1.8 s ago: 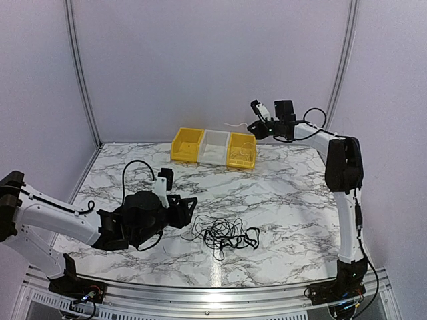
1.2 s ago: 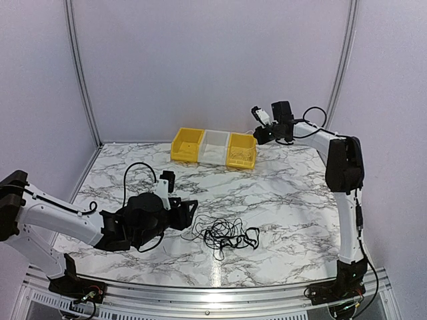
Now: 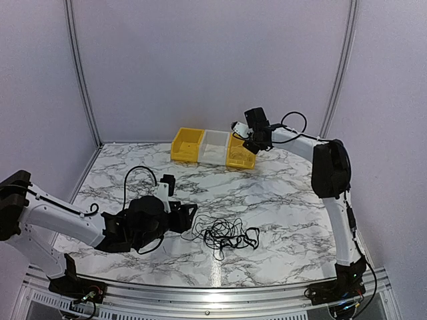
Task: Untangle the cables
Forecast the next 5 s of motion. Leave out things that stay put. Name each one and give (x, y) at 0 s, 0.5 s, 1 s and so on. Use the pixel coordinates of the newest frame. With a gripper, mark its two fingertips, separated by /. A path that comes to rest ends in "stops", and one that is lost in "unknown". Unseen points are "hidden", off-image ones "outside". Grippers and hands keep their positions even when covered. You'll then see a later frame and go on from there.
robot's left gripper: (181, 205)/(196, 207) (179, 207)/(195, 209) (180, 209)/(196, 212) (181, 210)/(196, 212) (181, 211)/(197, 213) (181, 211)/(196, 213) (181, 212)/(197, 214) (181, 212)/(197, 214) (181, 212)/(197, 214) (166, 205)/(188, 206) (162, 205)/(183, 207)
robot's right gripper: (253, 141)/(253, 141) (241, 149)/(246, 142) (244, 137)/(254, 126) (267, 145)/(278, 147) (264, 149)/(272, 152) (265, 153)/(268, 155) (262, 141)/(262, 141) (246, 149)/(246, 149) (247, 149)/(252, 148) (255, 141)/(265, 138) (257, 149)/(259, 148)

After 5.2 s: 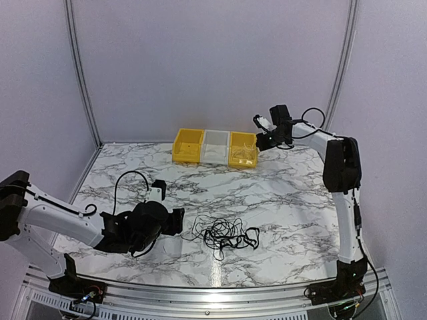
thin black cable: (211, 233) (211, 233) (211, 233) (211, 233) (211, 233) (211, 233) (211, 233) (211, 232) (211, 229) (216, 218) (225, 190)
robot's left gripper: (163, 209)/(184, 211) (168, 211)/(189, 214) (168, 212)/(188, 214) (169, 213)/(189, 216) (174, 222)/(190, 224) (168, 227)/(185, 228) (167, 226)/(184, 226) (165, 226)/(182, 226) (174, 221)/(192, 222) (216, 205)/(227, 206) (237, 208)/(243, 207)
robot's right gripper: (257, 146)/(257, 145) (243, 153)/(243, 153) (244, 155)/(248, 152) (249, 144)/(258, 138) (225, 203)/(227, 195) (203, 215)/(205, 208) (202, 214)/(204, 207) (202, 222)/(204, 216) (201, 210)/(201, 210) (209, 185)/(209, 185) (225, 136)/(225, 136)

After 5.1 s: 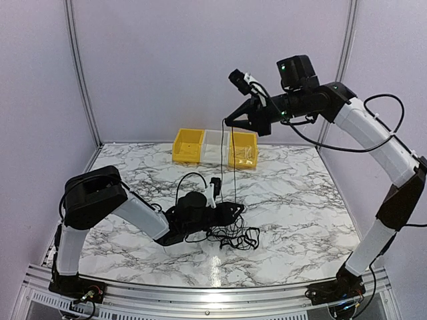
thin black cable: (228, 183) (237, 136) (257, 97) (264, 98) (259, 118) (257, 123) (250, 120) (238, 105) (228, 123) (222, 130) (219, 136)
robot's left gripper: (237, 210)/(243, 209) (227, 222)/(236, 221) (224, 224)/(234, 223) (213, 208)/(229, 209) (183, 215)/(201, 220) (175, 217)/(195, 223) (174, 219)/(194, 225) (173, 221)/(192, 226) (168, 223)/(187, 228) stops
robot's right gripper: (227, 122)/(227, 122) (247, 65)/(247, 65) (267, 22)/(268, 22) (271, 49)/(271, 49) (263, 69)/(263, 69) (262, 83)/(262, 83) (259, 78)/(259, 78) (234, 57)/(234, 57) (226, 93)/(226, 92) (226, 89)/(227, 88) (218, 112)/(218, 112)

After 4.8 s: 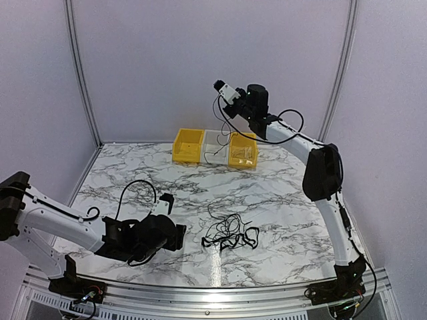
thin black cable: (221, 133) (215, 143) (213, 148) stops
robot's left gripper: (166, 224)/(186, 228) (165, 225)/(184, 229) (165, 226)/(184, 230) (164, 222)/(184, 227) (190, 162)/(203, 160) (198, 156)/(211, 156) (200, 141)/(211, 142) (203, 147)/(207, 147) (208, 144)/(208, 144) (198, 138)/(209, 138) (200, 139)/(209, 139)
robot's right gripper: (223, 96)/(223, 96) (215, 124)/(215, 123) (216, 142)/(219, 138) (221, 129)/(227, 121) (257, 144)/(264, 136) (261, 179)/(268, 170) (260, 182)/(266, 173) (259, 185)/(264, 176) (258, 188)/(263, 180) stops

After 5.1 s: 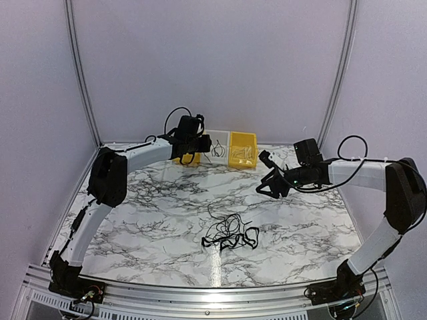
short thin black cable: (220, 222) (220, 222) (220, 222) (220, 222) (220, 222) (220, 222) (226, 211) (223, 196) (216, 182) (212, 165) (209, 148)
robot's left gripper: (201, 143)/(210, 143) (206, 147)/(208, 147) (212, 142)/(212, 142) (183, 135)/(197, 137) (185, 210)/(197, 212) (208, 211)/(214, 210) (222, 187)/(222, 187) (222, 157)/(222, 157) (219, 150)/(219, 150) (216, 152)/(216, 152) (175, 160)/(191, 159)
robot's right gripper: (257, 190)/(262, 182) (256, 191)/(261, 183) (256, 192)/(261, 184) (255, 195)/(259, 184) (234, 200)/(237, 189) (238, 210)/(241, 199) (234, 195)/(237, 183) (230, 186)/(230, 174) (236, 188)/(235, 174) (227, 184)/(227, 179) (218, 149)/(218, 148)

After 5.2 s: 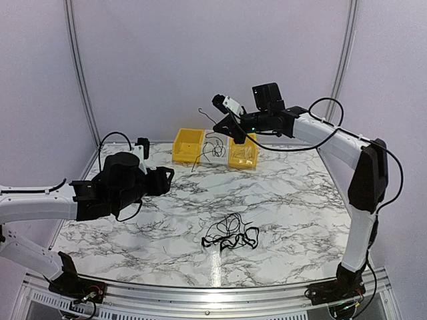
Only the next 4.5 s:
robot's left gripper: (156, 173)/(173, 172) (149, 191)/(166, 190) (152, 198)/(169, 196) (153, 201)/(170, 200) (153, 203)/(169, 202) (154, 182)/(174, 176) (180, 152)/(193, 143) (187, 148)/(196, 139) (190, 149)/(196, 141) (188, 141)/(191, 136)
robot's right gripper: (215, 130)/(215, 130) (223, 110)/(223, 110) (218, 134)/(218, 134) (217, 141)/(218, 140) (216, 143)/(220, 138) (219, 142)/(223, 136) (242, 159)/(248, 149) (250, 189)/(254, 180) (248, 198)/(251, 188) (246, 202)/(249, 193)

